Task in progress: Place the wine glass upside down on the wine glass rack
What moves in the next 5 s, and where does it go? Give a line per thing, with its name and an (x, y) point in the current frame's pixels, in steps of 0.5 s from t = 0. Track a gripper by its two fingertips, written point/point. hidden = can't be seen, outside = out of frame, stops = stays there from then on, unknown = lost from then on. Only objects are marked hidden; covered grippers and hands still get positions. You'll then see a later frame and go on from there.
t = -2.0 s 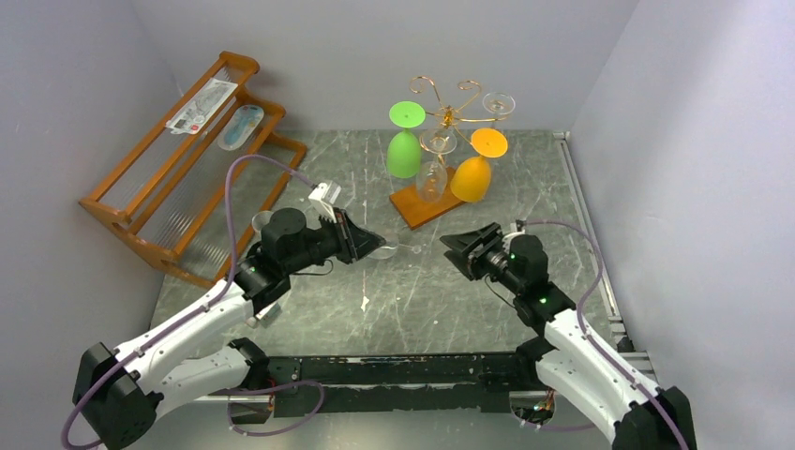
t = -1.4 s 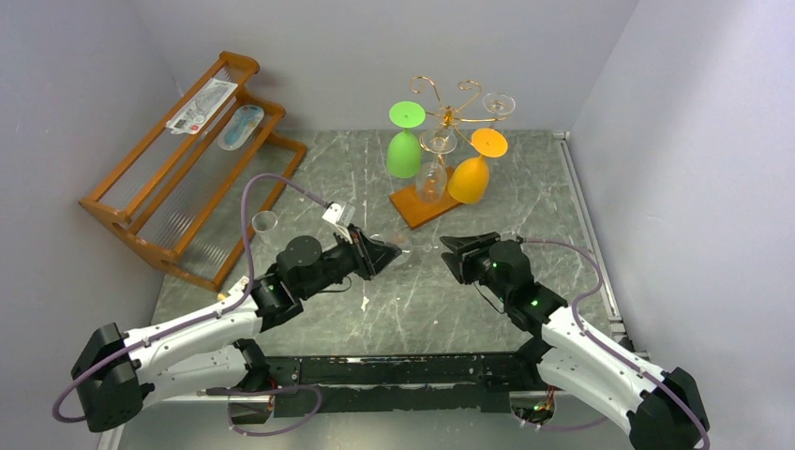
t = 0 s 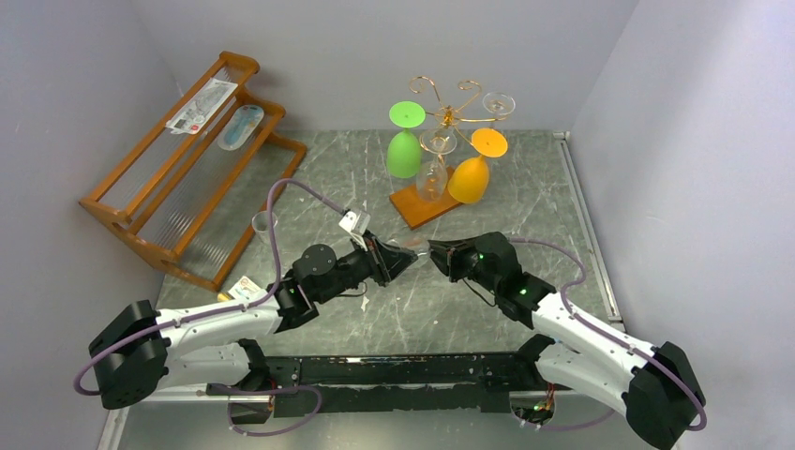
small clear wine glass: (414, 251) (416, 255) (428, 268) (447, 259) (443, 257) (434, 258) (428, 263) (417, 263) (404, 257) (365, 206) (358, 125)
robot's left gripper: (415, 254)/(417, 255) (403, 258)/(418, 267) (379, 248)/(400, 256) (390, 242)/(411, 252) (409, 245)/(426, 256) (401, 233)/(412, 227) (412, 247)/(418, 240) (418, 244)/(419, 243) (397, 238)/(398, 238) (346, 178)/(347, 178) (358, 98)/(359, 97)
robot's right gripper: (427, 244)/(427, 248) (430, 245)/(431, 248) (443, 257)/(444, 259) (447, 243)/(449, 243) (429, 249)/(431, 246) (420, 254)/(422, 251) (415, 253)/(417, 250) (411, 259)/(412, 256) (408, 261)/(421, 240) (438, 244)/(454, 228) (446, 234)/(461, 222)

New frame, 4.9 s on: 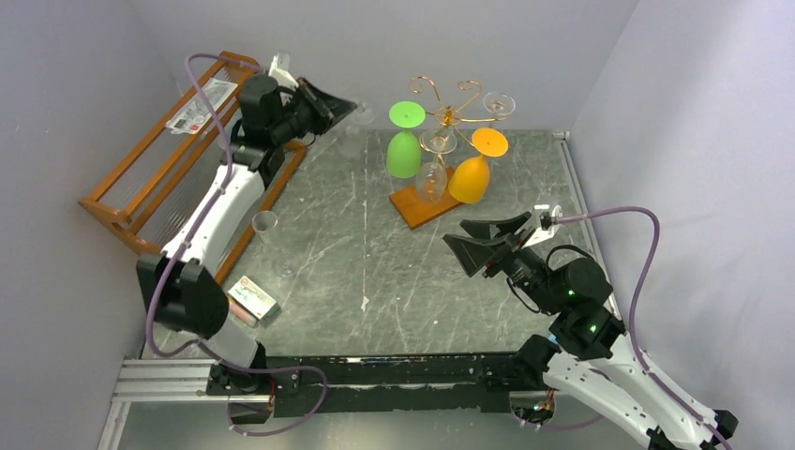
small clear wine glass: (356, 129) (374, 87) (405, 108) (411, 106) (418, 102) (424, 98) (424, 95) (423, 92) (421, 101) (417, 106) (416, 107)
robot's left gripper: (356, 107)/(356, 106) (375, 69)/(375, 69) (403, 87)/(403, 87) (409, 85)/(409, 85) (416, 78)/(416, 78) (422, 77)/(423, 76) (423, 74)/(423, 74) (421, 66)/(421, 66) (416, 79)/(416, 78) (413, 78)/(413, 78) (410, 89)/(413, 83)

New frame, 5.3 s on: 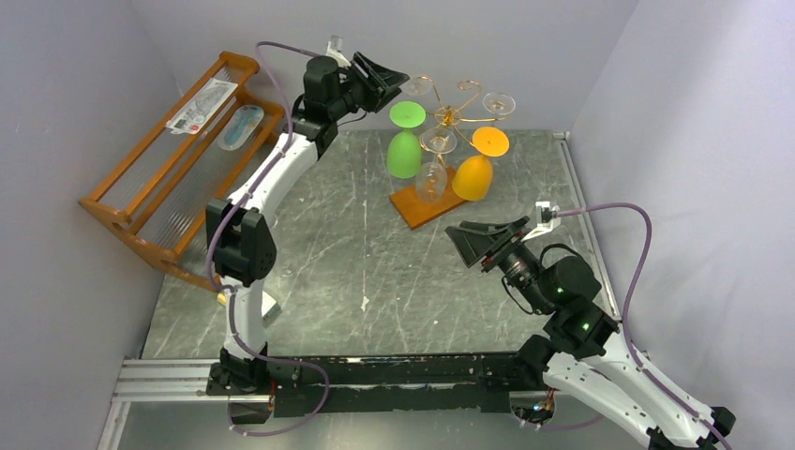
tall clear wine glass: (270, 235) (270, 235) (270, 235) (270, 235) (289, 241) (326, 250) (392, 258) (399, 265) (402, 271) (403, 275) (408, 275)
robot's left gripper: (404, 91)/(411, 79) (351, 121)/(373, 111) (276, 178)/(306, 175) (265, 224)/(288, 221) (282, 223)/(285, 223) (318, 222)/(319, 222) (379, 248)/(380, 249) (395, 261)/(396, 262) (396, 265)/(396, 265) (396, 269)/(397, 269) (397, 278)/(400, 279)
robot's right gripper: (449, 226)/(461, 221) (448, 229)/(462, 228) (438, 232)/(453, 231) (427, 236)/(440, 235) (426, 237)/(439, 236) (423, 243)/(437, 249) (423, 257)/(428, 273) (424, 264)/(427, 281) (422, 266)/(424, 281) (424, 271)/(425, 280) (424, 267)/(424, 268)

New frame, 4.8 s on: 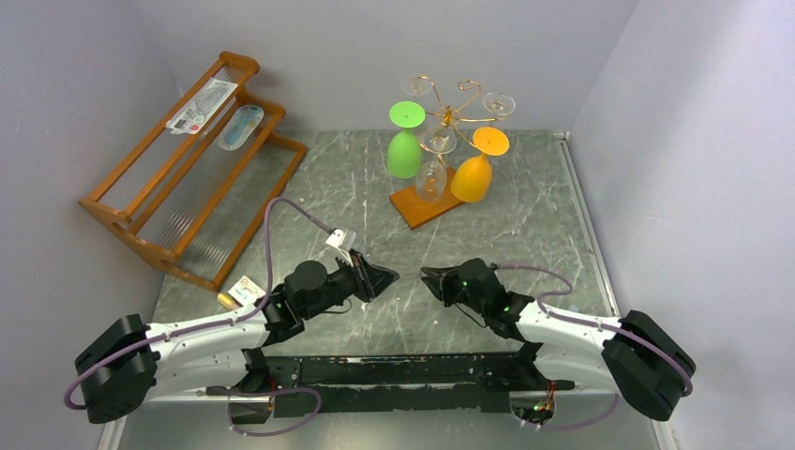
tall clear wine glass: (404, 276) (417, 272) (426, 268) (432, 262) (436, 257) (427, 256) (423, 256) (418, 257) (412, 254) (415, 251) (423, 247)
robot's left gripper: (396, 272)/(398, 273) (387, 273)/(404, 284) (376, 257)/(398, 273) (402, 248)/(421, 267) (405, 242)/(420, 260) (409, 238)/(424, 235) (412, 233)/(416, 230) (414, 238)/(414, 238) (404, 232)/(405, 232) (402, 233)/(402, 232) (372, 230)/(390, 226)
robot's right gripper: (423, 271)/(423, 276) (431, 263)/(431, 264) (450, 259)/(451, 259) (446, 246)/(447, 246) (424, 252)/(425, 251) (419, 250)/(420, 249) (416, 252)/(416, 252) (412, 257)/(418, 246) (421, 251)/(433, 233) (414, 241)/(415, 240) (433, 234)/(434, 234)

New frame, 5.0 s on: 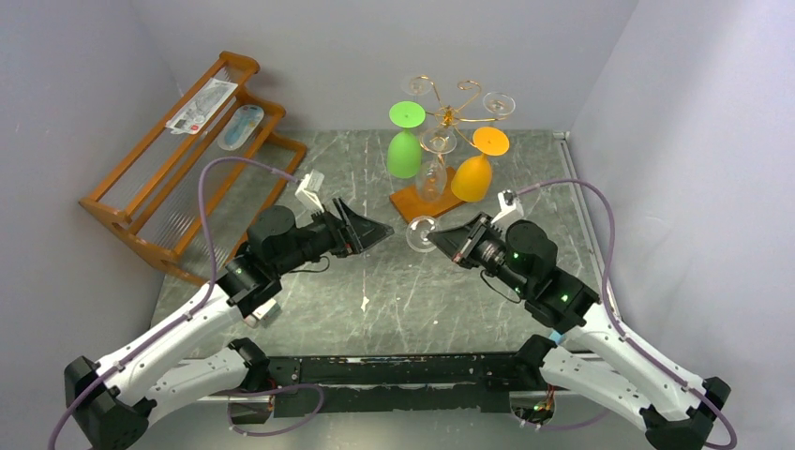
tall clear wine glass: (421, 247) (472, 240) (515, 223) (546, 164) (538, 83) (492, 63) (446, 77) (444, 93) (453, 93) (465, 99) (470, 93)
robot's left gripper: (374, 230)/(391, 227) (354, 227)/(379, 224) (351, 228)/(378, 225) (354, 226)/(381, 226) (358, 228)/(383, 228) (362, 229)/(387, 231) (361, 230)/(387, 231) (359, 230)/(385, 231) stops
robot's right gripper: (431, 234)/(432, 234) (492, 236)/(492, 236) (524, 212)/(525, 212) (555, 150)/(556, 151) (543, 70)/(543, 70) (489, 41)/(489, 41) (447, 59)/(447, 59) (448, 78)/(448, 78) (458, 73)/(459, 74) (472, 83)/(472, 83) (475, 74)/(476, 74)

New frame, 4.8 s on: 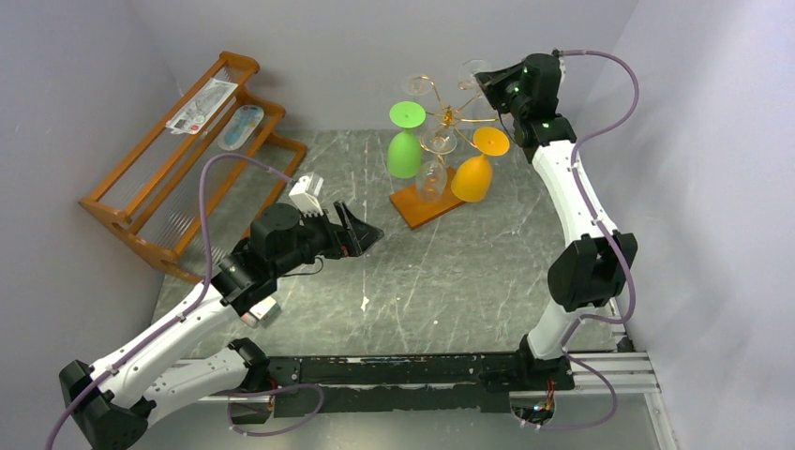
robot's left gripper: (354, 231)/(381, 230) (355, 232)/(382, 231) (355, 232)/(382, 231) (355, 232)/(382, 231) (353, 233)/(380, 231) (352, 235)/(379, 233) (352, 235)/(379, 233) (350, 234)/(377, 232) (348, 234)/(376, 231) (346, 233)/(374, 231) (335, 222)/(365, 221)
robot's right gripper: (479, 78)/(479, 78) (468, 74)/(468, 75) (464, 75)/(465, 76) (463, 80)/(464, 81) (464, 79)/(465, 83) (464, 78)/(466, 84) (466, 75)/(468, 85) (464, 76)/(468, 90) (467, 77)/(471, 95) (467, 77)/(471, 94) (494, 70)/(501, 84)

